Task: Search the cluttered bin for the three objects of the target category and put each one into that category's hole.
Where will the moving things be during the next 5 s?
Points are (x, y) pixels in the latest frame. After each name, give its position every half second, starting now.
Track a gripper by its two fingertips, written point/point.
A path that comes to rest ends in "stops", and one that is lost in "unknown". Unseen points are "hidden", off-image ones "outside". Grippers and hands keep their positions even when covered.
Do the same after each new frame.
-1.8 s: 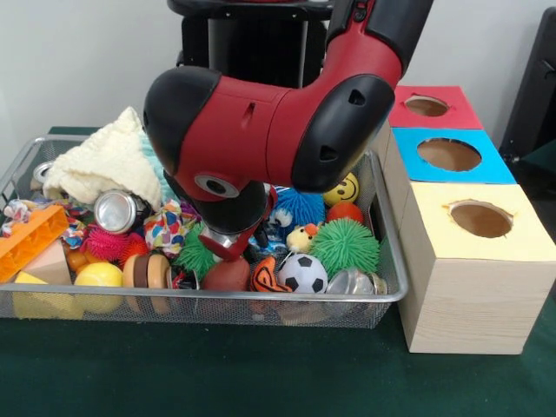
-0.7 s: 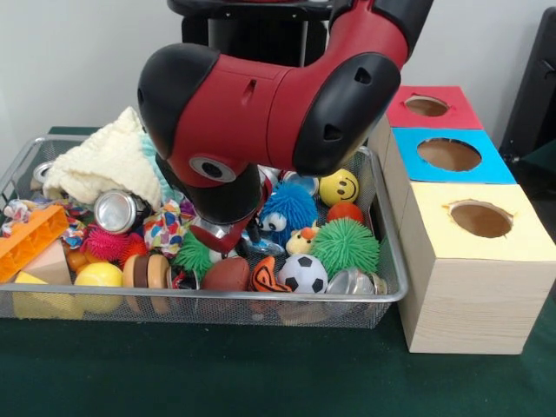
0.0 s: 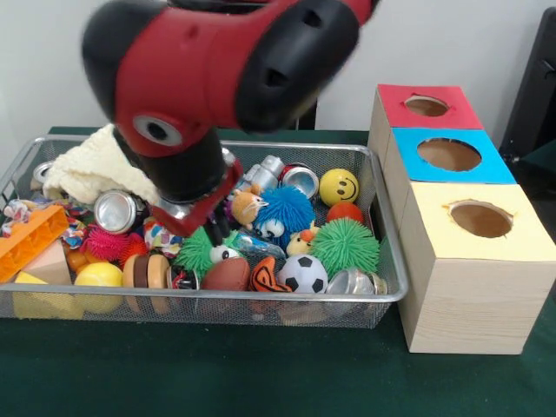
gripper: (221, 241)/(221, 241) (110, 224)/(110, 224) (93, 223)/(93, 223) (173, 253)/(173, 253) (223, 270)/(223, 270) (215, 259)/(215, 259) (221, 234)/(221, 234) (238, 232)/(238, 232) (257, 235)/(257, 235) (271, 221)/(257, 249) (274, 226)/(261, 253)

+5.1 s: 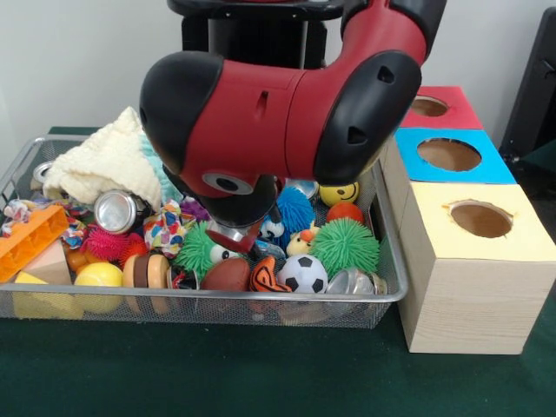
crushed clear plastic bottle: (260, 247) (258, 245) (257, 243) (256, 243) (256, 239) (256, 237) (255, 236) (255, 241) stops
gripper: (273, 227)/(260, 254) (270, 231)/(257, 258) (268, 233)/(256, 259) (267, 232)/(254, 258) (260, 246)/(260, 246) (260, 246)/(260, 246) (257, 245)/(257, 245) (217, 236)/(217, 236) (183, 198)/(183, 198) (179, 189)/(179, 189) (206, 220)/(206, 220)

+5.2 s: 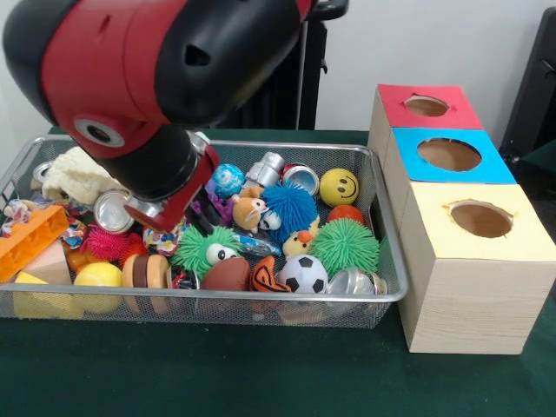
gripper: (210, 227)/(210, 227) (225, 243)/(225, 243) (231, 245)/(231, 245) (240, 246)/(240, 246) (260, 228)/(245, 255) (261, 228)/(247, 255) (262, 231)/(249, 257) (263, 232)/(249, 259) (261, 233)/(248, 259) (258, 232)/(245, 258) (250, 242)/(249, 244)

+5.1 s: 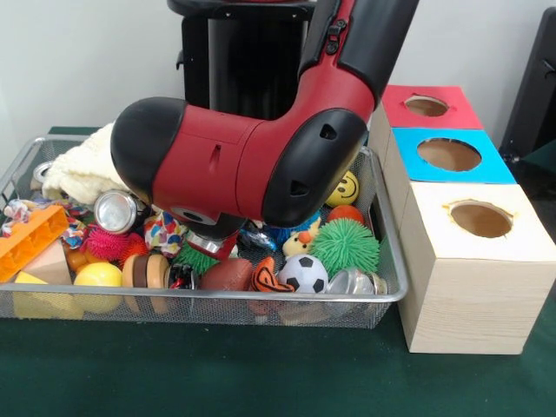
crushed clear plastic bottle: (252, 235) (250, 231) (242, 216) (230, 183) (225, 173) (231, 177) (242, 179) (261, 166) (329, 134) (390, 108) (403, 109)
gripper: (249, 241)/(249, 242) (248, 236)/(247, 237) (243, 221)/(242, 222) (225, 186)/(224, 187) (211, 168)/(211, 169) (216, 171)/(215, 172) (228, 170)/(227, 171) (246, 157)/(245, 158) (317, 124)/(316, 125) (400, 86)/(400, 87) (403, 95)/(403, 96)

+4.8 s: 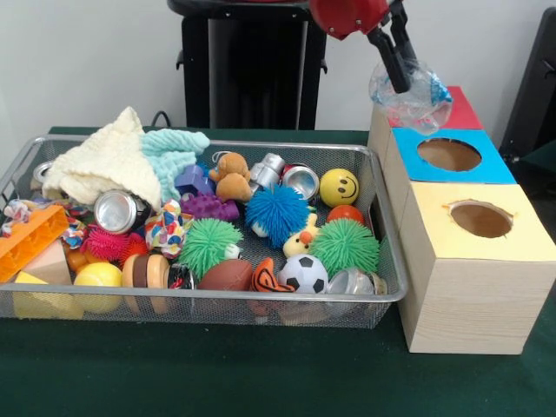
crushed clear plastic bottle: (411, 97) (390, 127) (391, 149) (416, 145) (434, 139) (415, 138) (402, 135) (400, 128) (414, 123) (421, 120) (422, 118)
gripper: (410, 82)/(409, 83) (390, 114)/(389, 115) (389, 141)/(389, 142) (425, 137)/(425, 137) (438, 130)/(438, 131) (419, 131)/(419, 132) (406, 129)/(406, 130) (404, 122)/(403, 123) (416, 117)/(415, 118) (425, 114)/(425, 115) (426, 113)/(426, 113)

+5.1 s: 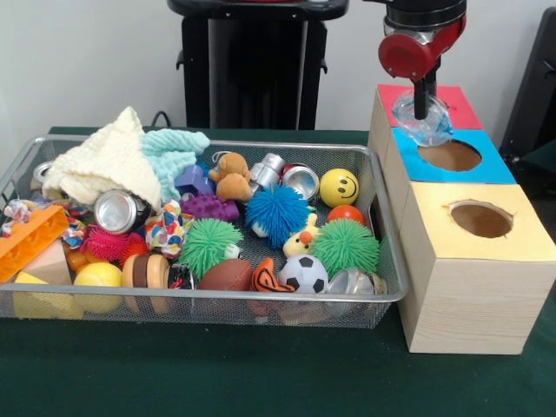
crushed clear plastic bottle: (422, 117) (427, 118) (435, 124) (441, 130) (444, 128) (445, 128) (448, 128) (451, 129) (453, 130) (451, 132) (447, 134)
gripper: (425, 112)/(425, 112) (429, 111)/(428, 111) (437, 118)/(437, 118) (445, 120)/(444, 121) (447, 119)/(447, 119) (448, 118)/(448, 119) (451, 119)/(450, 120) (454, 120)/(453, 120) (457, 121)/(456, 121) (455, 123)/(454, 124) (455, 120)/(443, 137)

